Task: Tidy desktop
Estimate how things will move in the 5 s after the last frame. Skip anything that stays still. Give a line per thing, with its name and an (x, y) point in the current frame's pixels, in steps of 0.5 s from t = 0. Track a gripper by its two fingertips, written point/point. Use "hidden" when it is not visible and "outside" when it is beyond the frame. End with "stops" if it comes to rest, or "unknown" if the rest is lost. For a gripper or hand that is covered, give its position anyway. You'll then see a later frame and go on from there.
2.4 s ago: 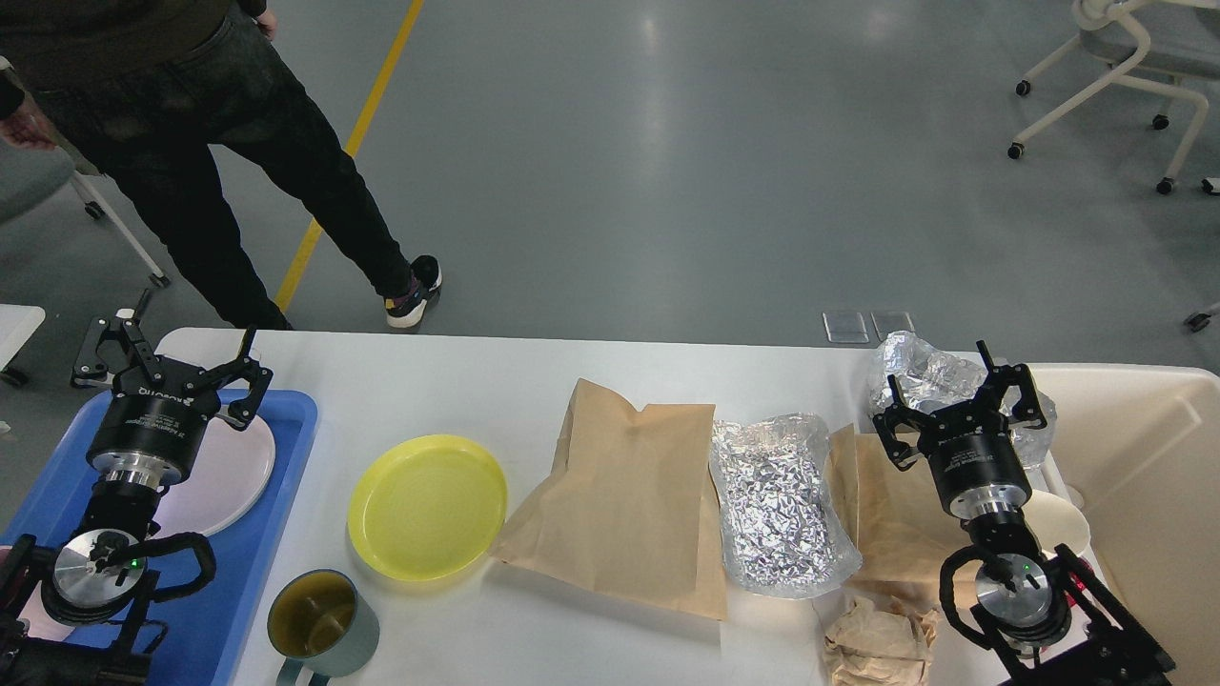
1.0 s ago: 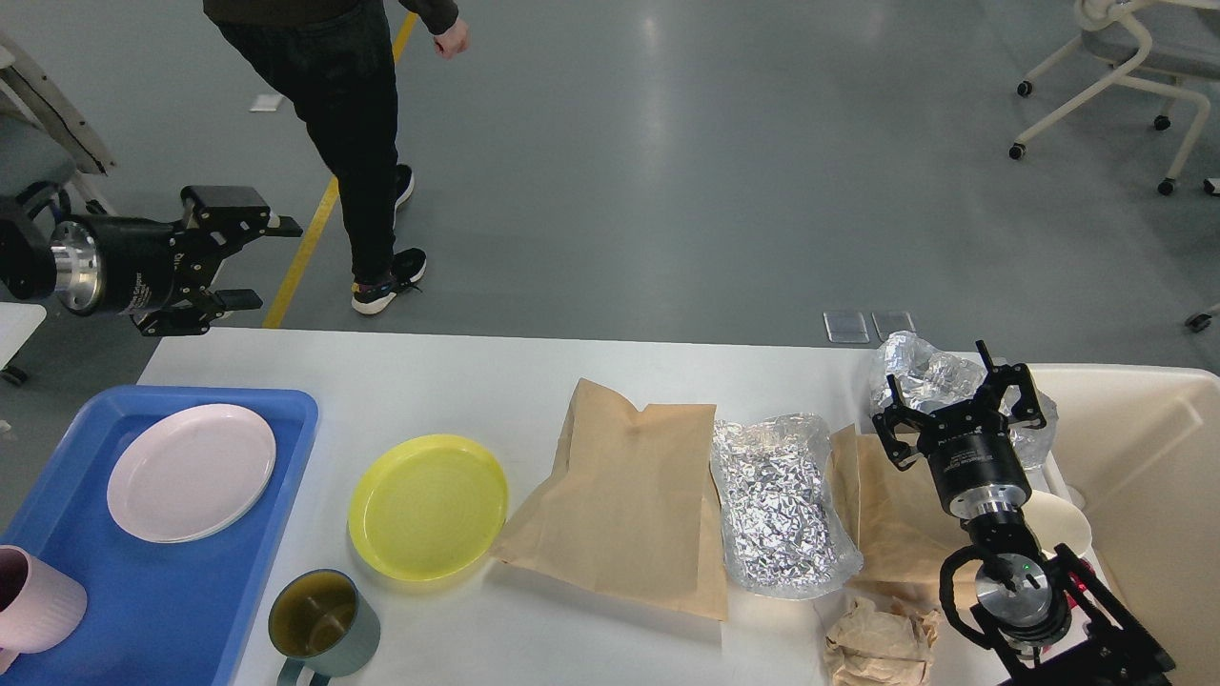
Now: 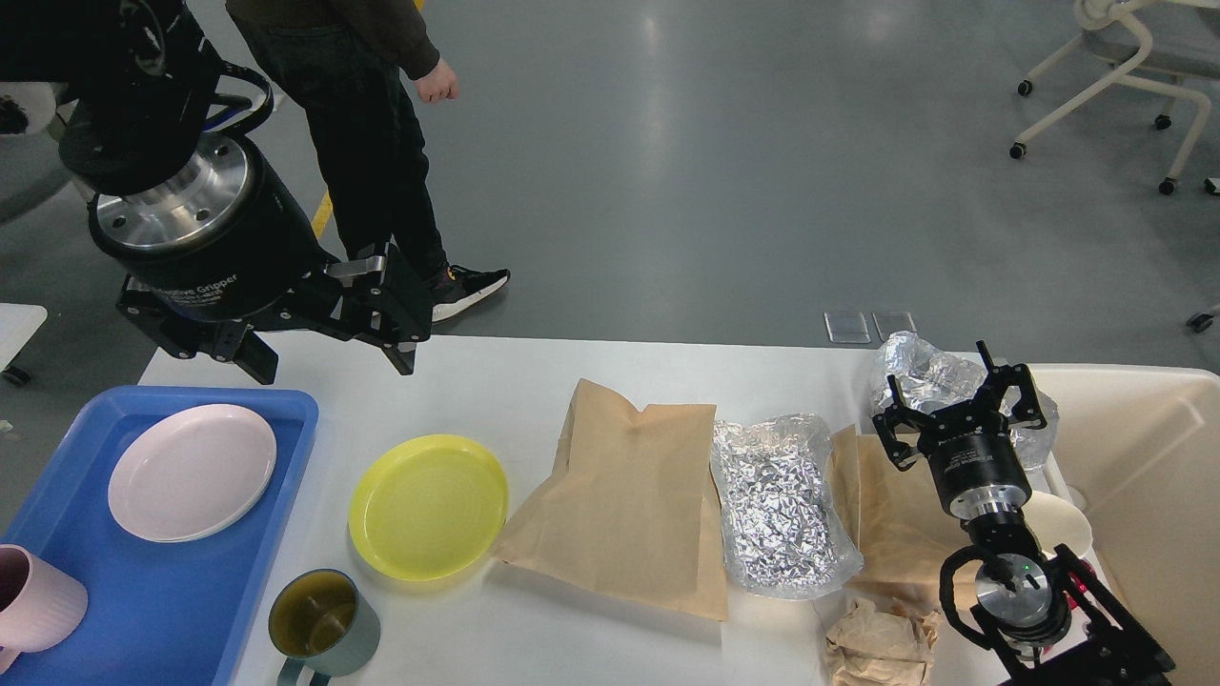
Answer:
dark teal mug: (322, 625) (322, 625) (322, 625) (322, 625) (322, 625) (319, 625) (315, 622) (308, 516) (280, 454) (230, 455) (141, 571)
robot's left gripper: (403, 355)/(277, 360) (380, 457)/(276, 470) (337, 582)/(247, 586) (295, 616)/(206, 623) (316, 615)/(249, 624) (281, 633)/(278, 634) (281, 632)/(281, 632) (264, 535)/(264, 535) (232, 442)/(232, 442) (193, 462)/(193, 462) (91, 593)/(91, 593)

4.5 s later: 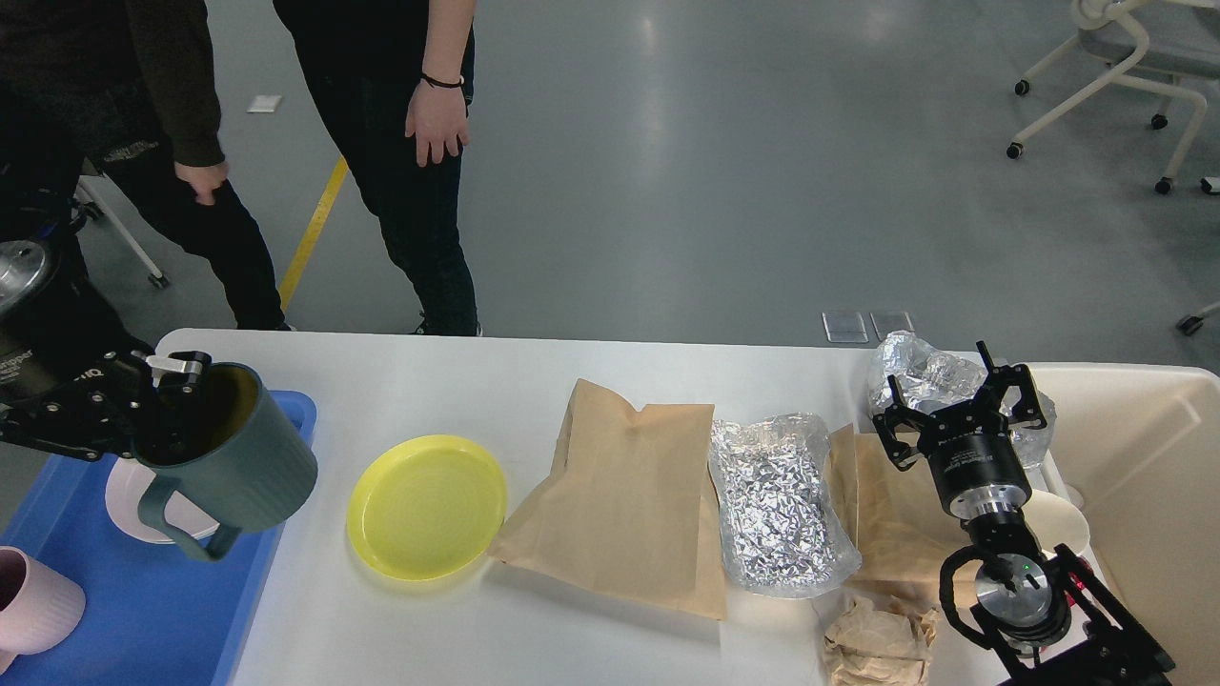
dark teal mug: (229, 455) (139, 574) (112, 597) (132, 601) stops
robot's left gripper: (190, 465)/(190, 465) (90, 595)/(90, 595) (53, 591)/(53, 591) (101, 597)/(55, 612) (135, 582)/(39, 614) (91, 487)/outside (311, 337)/(191, 351) (384, 356)/(268, 374) (375, 463)/(286, 496) (378, 513)/(308, 566) (380, 521)/(318, 572)

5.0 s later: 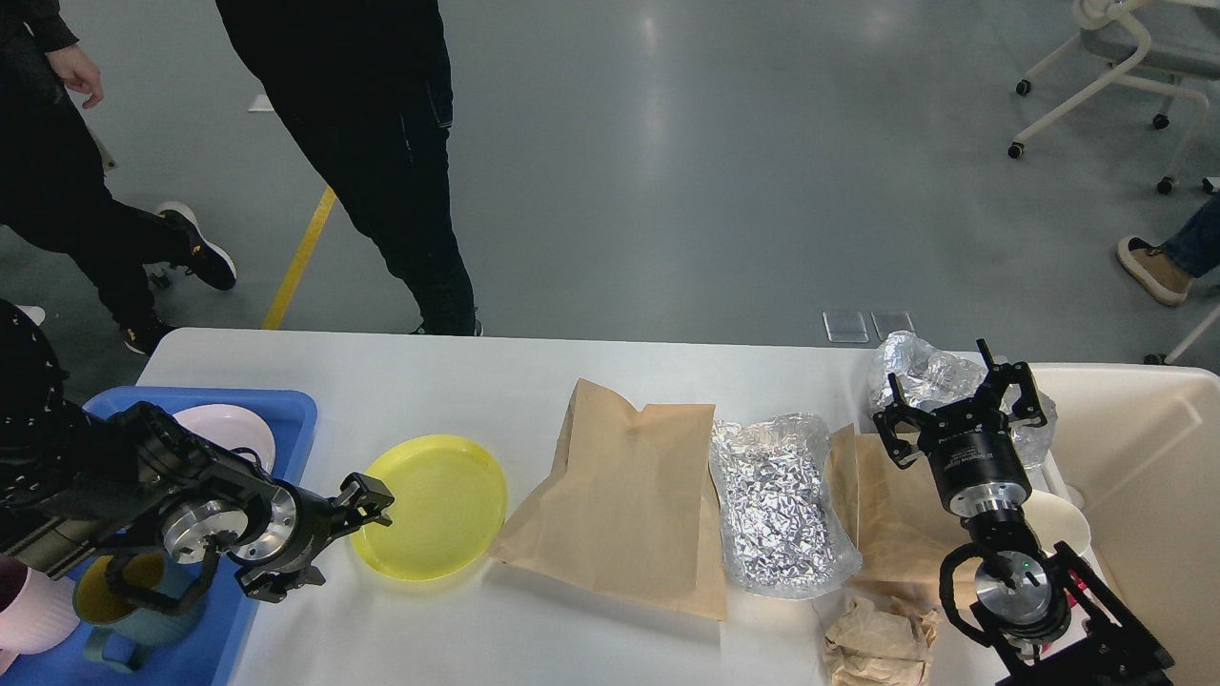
yellow plate: (427, 507) (427, 507) (427, 507) (416, 511) (409, 517) (357, 474) (283, 418) (226, 397) (170, 380) (165, 439) (181, 467)
robot's left gripper: (378, 523)/(317, 574) (380, 517)/(325, 566) (372, 541)/(357, 553) (351, 558)/(351, 558) (340, 563)/(340, 563) (275, 519)/(275, 519) (202, 406)/(202, 406) (195, 331)/(195, 331) (86, 432)/(86, 432) (84, 502)/(84, 502) (124, 479)/(68, 537)

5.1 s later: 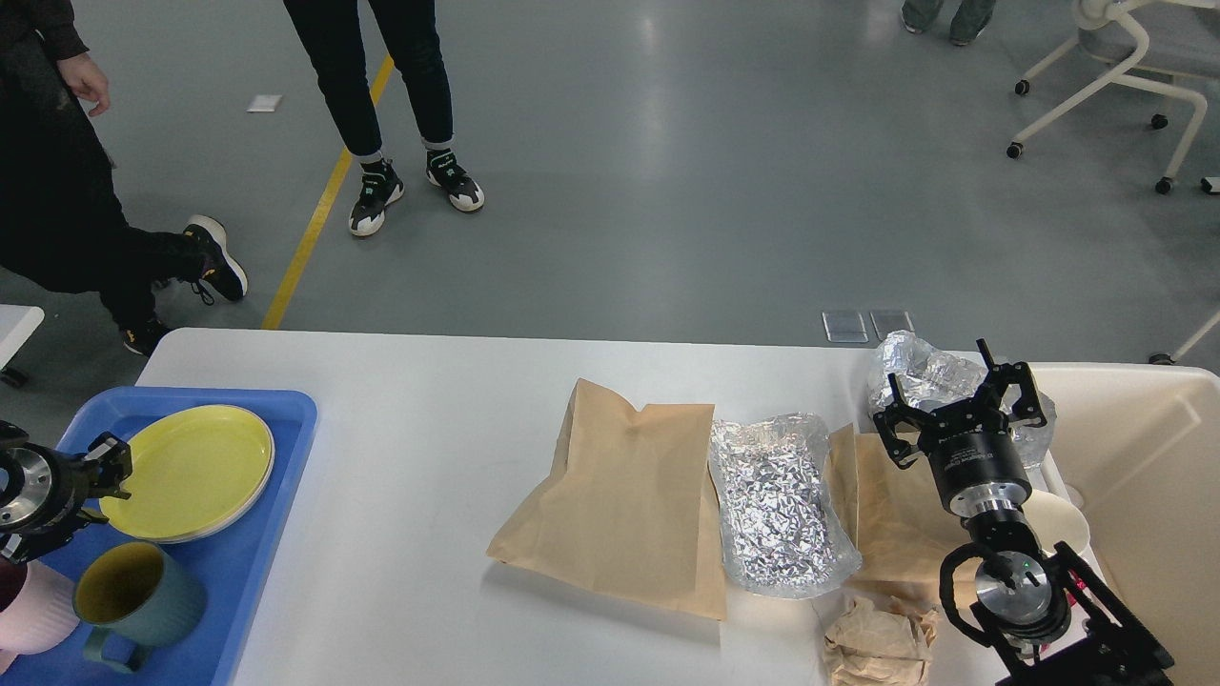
robot's left gripper: (126, 474)/(67, 536) (108, 360)/(63, 431) (151, 215)/(163, 296) (173, 163)/(247, 227) (184, 285)/(268, 325) (213, 329)/(297, 364) (207, 345)/(291, 379) (197, 337)/(285, 371) (128, 329)/(224, 360) (219, 355)/(305, 382) (233, 351)/(317, 379)

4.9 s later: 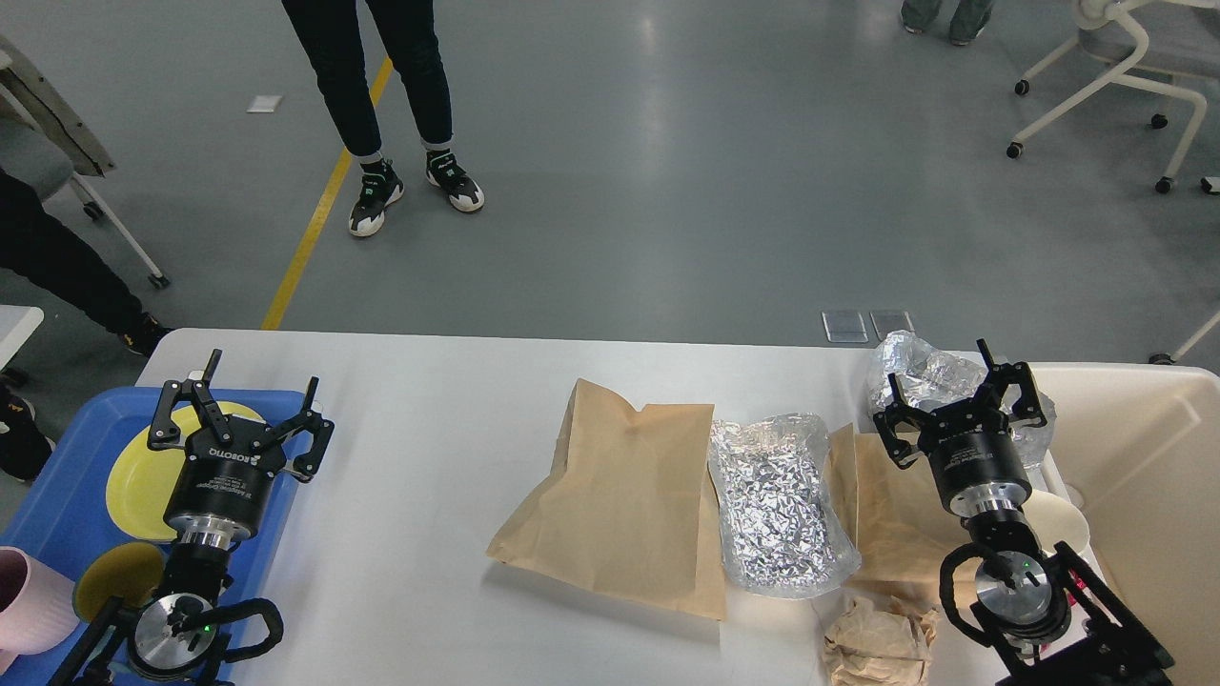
robot's right gripper: (980, 330)/(899, 362) (980, 330)/(899, 362) (980, 330)/(899, 362) (976, 328)/(896, 360) (1041, 292)/(955, 327) (984, 316)/(909, 359) (985, 299)/(911, 343) (947, 284)/(906, 349) (872, 287)/(913, 340) (865, 359)/(961, 364) (793, 403)/(906, 399)

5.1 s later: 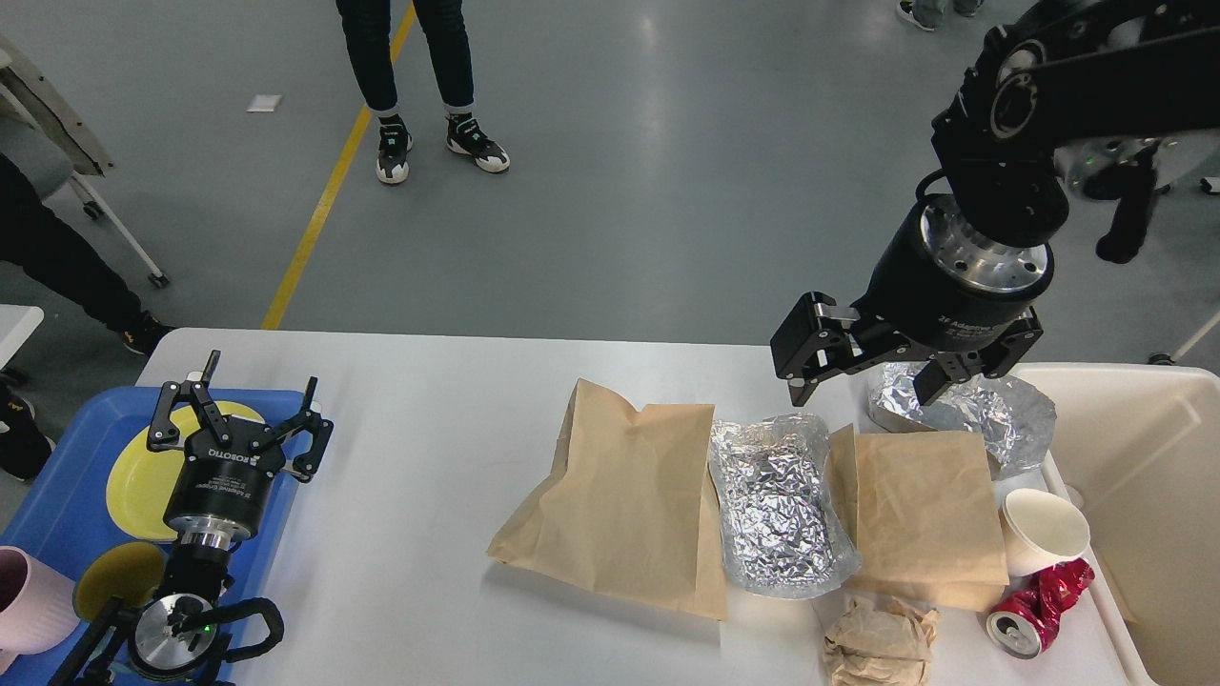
large brown paper bag: (620, 503) (620, 503) (620, 503) (620, 503) (621, 521) (620, 554) (621, 581) (659, 570) (728, 536) (806, 497) (1006, 375)
robot's right gripper: (794, 403)/(907, 399) (685, 373)/(782, 389) (653, 326)/(716, 383) (632, 380)/(656, 451) (644, 412)/(663, 483) (625, 484)/(637, 522) (618, 535)/(618, 535) (609, 542)/(609, 542) (602, 494)/(602, 494) (752, 427)/(752, 427) (926, 323)/(926, 323)

